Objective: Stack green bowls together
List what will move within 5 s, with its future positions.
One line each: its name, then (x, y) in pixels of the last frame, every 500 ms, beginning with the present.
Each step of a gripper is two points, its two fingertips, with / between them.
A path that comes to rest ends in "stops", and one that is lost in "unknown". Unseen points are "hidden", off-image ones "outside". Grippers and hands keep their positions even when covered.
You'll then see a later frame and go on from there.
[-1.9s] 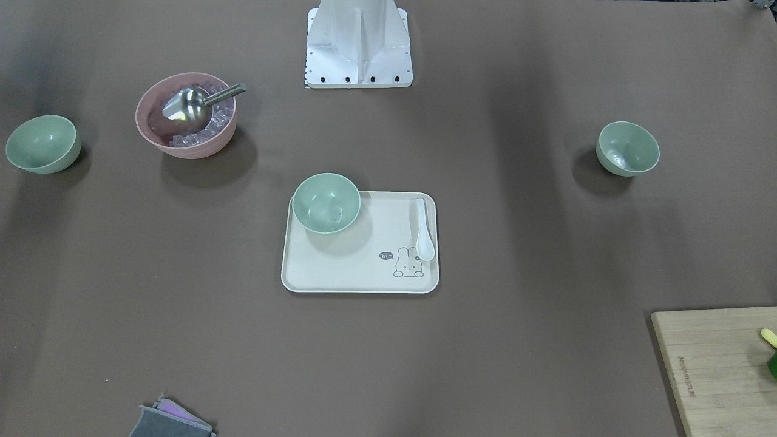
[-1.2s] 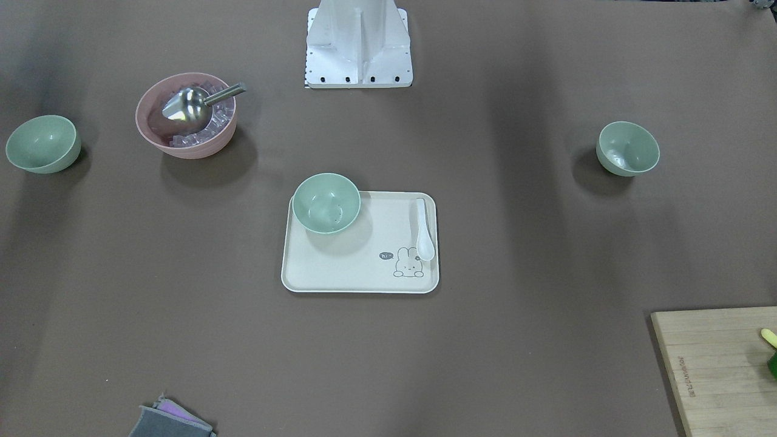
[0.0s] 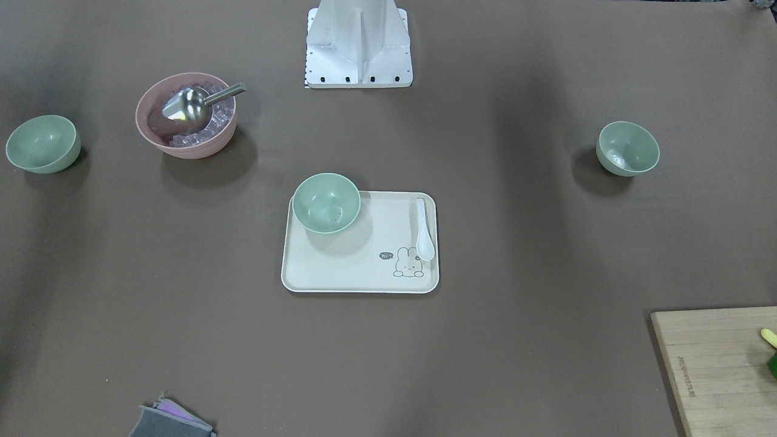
green bowl: (628, 149) (628, 149) (628, 149) (628, 149) (628, 149) (628, 149) (628, 149) (628, 149) (626, 150) (624, 150) (603, 149)
robot's left gripper: outside outside outside/(735, 130) (728, 153)/(688, 142) (700, 163)/(663, 153) (678, 162)/(651, 153) (668, 161)/(649, 154) (665, 160)/(647, 154) (661, 160)/(647, 155) (654, 159)/(652, 159) (640, 154)/(638, 153)

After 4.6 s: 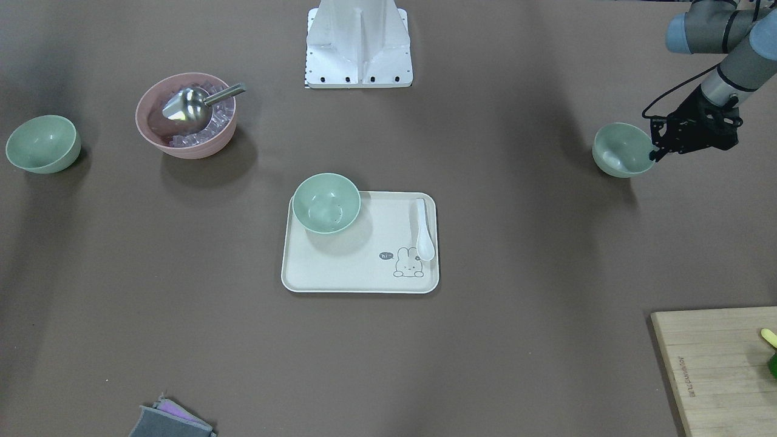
green bowl: (624, 151) (599, 149) (575, 148) (514, 152) (428, 160) (341, 168) (327, 180) (325, 187) (325, 191) (324, 194) (324, 197)
robot's left gripper: (653, 160)/(652, 159) (637, 151)/(635, 150) (607, 155)/(605, 154) (533, 166)/(530, 166) (433, 162)/(431, 162) (372, 172)/(370, 171) (364, 185)/(361, 185) (361, 188)/(359, 188) (363, 194)/(361, 193) (362, 197)/(360, 197) (361, 201)/(359, 201)

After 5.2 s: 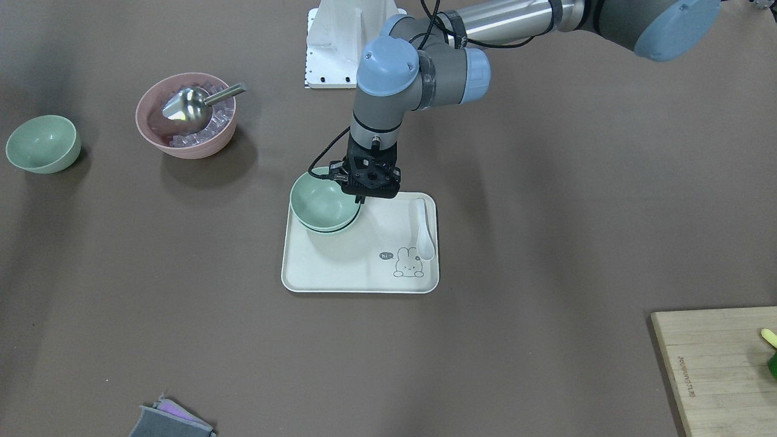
robot's left gripper: (361, 203)/(359, 203) (359, 207)/(357, 207) (358, 206)/(355, 206) (368, 204)/(340, 199) (408, 179)/(364, 171) (518, 178)/(473, 164) (654, 182)/(606, 163) (724, 175)/(675, 154) stops
robot's right gripper: outside outside outside outside outside outside outside outside outside (19, 160)/outside (25, 147)/outside

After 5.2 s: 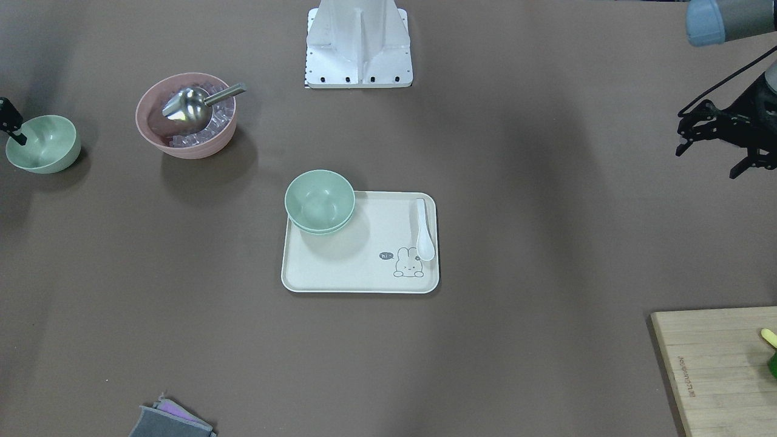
green bowl: (44, 144) (47, 146) (49, 150) (49, 169) (50, 187) (113, 184) (202, 171) (248, 176) (284, 184) (316, 192) (317, 193)
robot's left gripper: (729, 174)/(679, 154) (729, 175)/(680, 154) (730, 175)/(680, 154) (732, 173)/(682, 153) (747, 165)/(698, 148) outside/(759, 144) outside outside stops
robot's right gripper: (23, 143)/outside (13, 148)/(7, 149) (20, 159)/(18, 159) outside (0, 208)/outside (75, 178)/(72, 178) (170, 168)/(167, 168) (239, 170)/(237, 170) (274, 191)/(272, 191) (285, 189)/(282, 189) (288, 188)/(285, 188)

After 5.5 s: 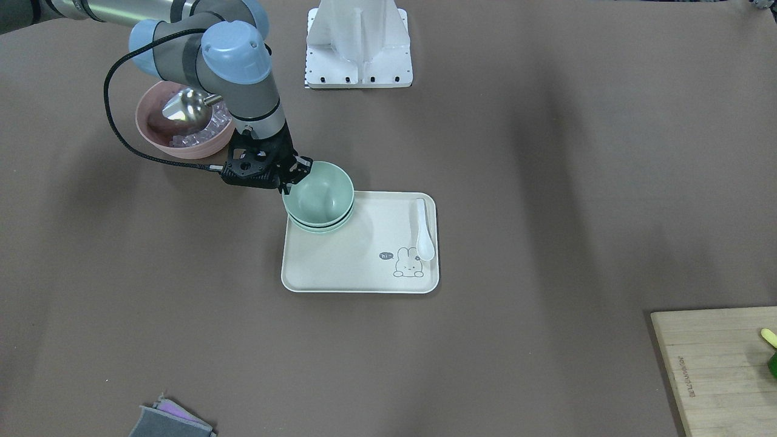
robot's right gripper: (286, 192)/(284, 191) (286, 192)/(284, 192) (287, 192)/(285, 192) (287, 193)/(285, 193) (291, 197)/(287, 196) (303, 199)/(264, 197) (262, 214)/(212, 213) (145, 221)/(86, 224) outside outside outside

